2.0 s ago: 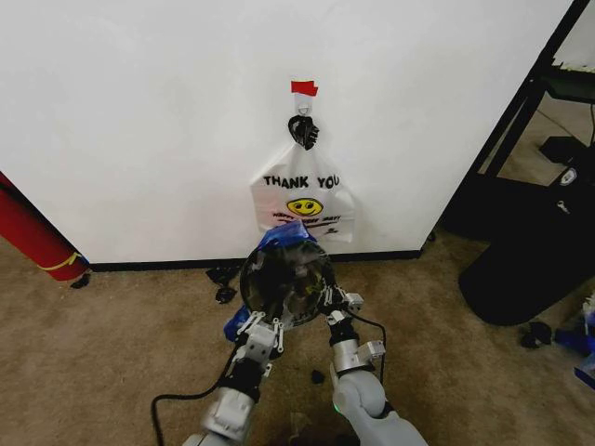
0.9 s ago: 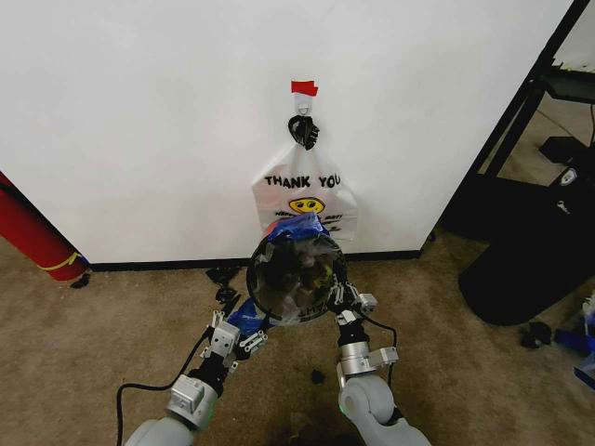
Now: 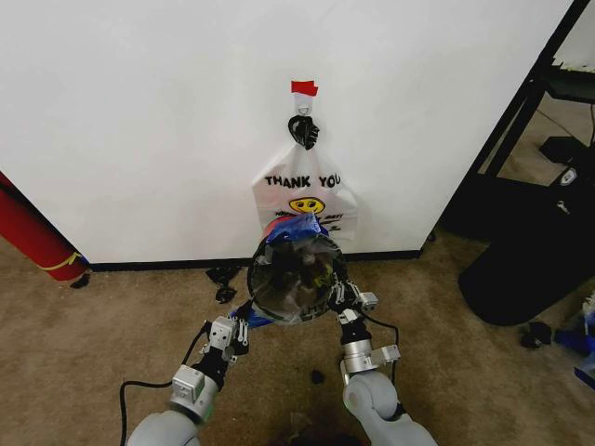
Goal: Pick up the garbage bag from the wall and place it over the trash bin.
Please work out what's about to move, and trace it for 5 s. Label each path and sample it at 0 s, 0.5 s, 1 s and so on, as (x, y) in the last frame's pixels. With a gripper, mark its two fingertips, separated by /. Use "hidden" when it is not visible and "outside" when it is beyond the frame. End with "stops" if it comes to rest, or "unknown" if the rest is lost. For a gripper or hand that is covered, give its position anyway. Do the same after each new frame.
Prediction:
translucent bag with blue handles: (295, 273) (293, 276) (291, 280) (293, 278) (284, 291) (279, 300) (276, 298) (274, 305) (274, 308) (276, 313) (273, 322)
red trash bin with black rim: (296, 271) (296, 275) (296, 278) (299, 274) (290, 288) (284, 292) (281, 290) (279, 297) (279, 300) (280, 303) (277, 311)
robot's left gripper: (250, 302)/(250, 302) (225, 294)/(225, 294) (239, 294)/(240, 294) (226, 290)/(246, 299) (209, 250)/(248, 272) (227, 257)/(257, 283) (239, 255)/(253, 265) (248, 259)/(249, 260) (240, 264)/(240, 264) (242, 263)/(245, 267) (226, 254)/(246, 271)
robot's right gripper: (335, 263)/(335, 263) (340, 267)/(340, 267) (333, 271)/(332, 271) (337, 268)/(337, 268) (328, 274)/(328, 274) (320, 276)/(320, 277) (318, 277)/(318, 277) (316, 280)/(316, 280) (317, 283)/(317, 284) (320, 287)/(320, 287) (318, 291)/(318, 291)

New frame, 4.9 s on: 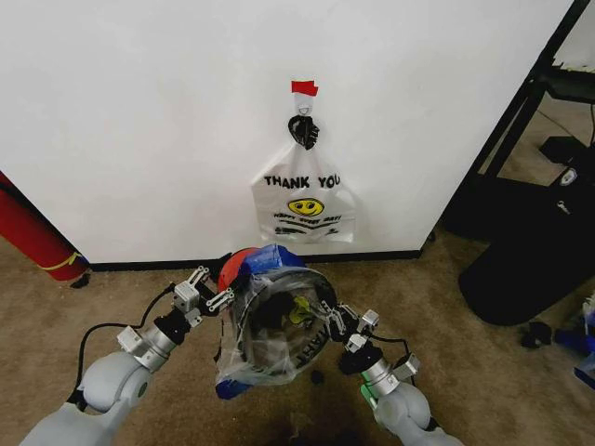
translucent bag with blue handles: (273, 321) (273, 325) (274, 326) (276, 321) (292, 295) (299, 285) (295, 285) (290, 288) (285, 294) (284, 290) (289, 286)
red trash bin with black rim: (277, 310) (276, 315) (276, 315) (278, 310) (298, 291) (305, 282) (302, 284) (295, 288) (287, 294) (287, 287) (293, 283)
robot's left gripper: (228, 256)/(246, 270) (216, 251)/(245, 275) (208, 246)/(239, 268) (209, 248)/(240, 272) (194, 239)/(228, 264) (222, 278)/(245, 315) (226, 285)/(249, 316) (217, 286)/(239, 314) (218, 281)/(240, 308) (224, 290)/(243, 322) (217, 289)/(235, 325)
robot's right gripper: (318, 290)/(318, 290) (316, 294)/(316, 295) (314, 296)/(314, 296) (317, 293)/(317, 293) (334, 280)/(333, 280) (343, 274)/(343, 274) (340, 272)/(340, 272) (330, 275)/(330, 275) (324, 281)/(324, 281) (324, 276)/(324, 276) (329, 275)/(329, 275)

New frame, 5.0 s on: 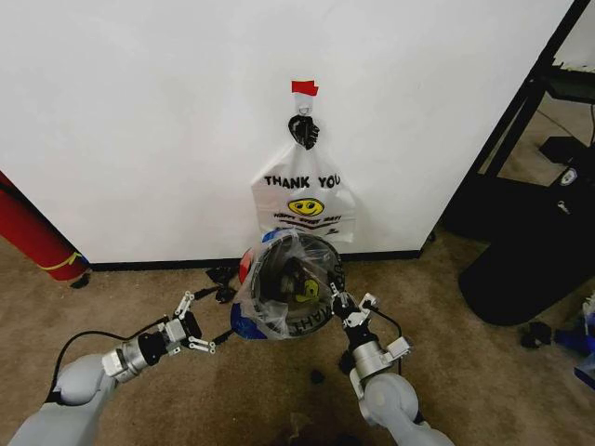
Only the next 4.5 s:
translucent bag with blue handles: (289, 286) (298, 299) (304, 312) (309, 322) stops
red trash bin with black rim: (293, 283) (302, 294) (308, 308) (313, 320) stops
robot's left gripper: (217, 289)/(235, 325) (146, 244)/(187, 256) (172, 260)/(212, 276) (182, 263)/(222, 280) (181, 264)/(221, 281) (168, 247)/(211, 250) (163, 253)/(208, 256) (160, 258)/(207, 260) (176, 245)/(220, 249) (173, 245)/(217, 249)
robot's right gripper: (329, 275)/(329, 275) (338, 289)/(338, 289) (343, 308)/(343, 308) (348, 316)/(347, 316) (358, 323)/(341, 318) (373, 259)/(336, 269) (378, 267)/(338, 278) (382, 268)/(340, 278) (443, 266)/(396, 268) (438, 266)/(391, 268)

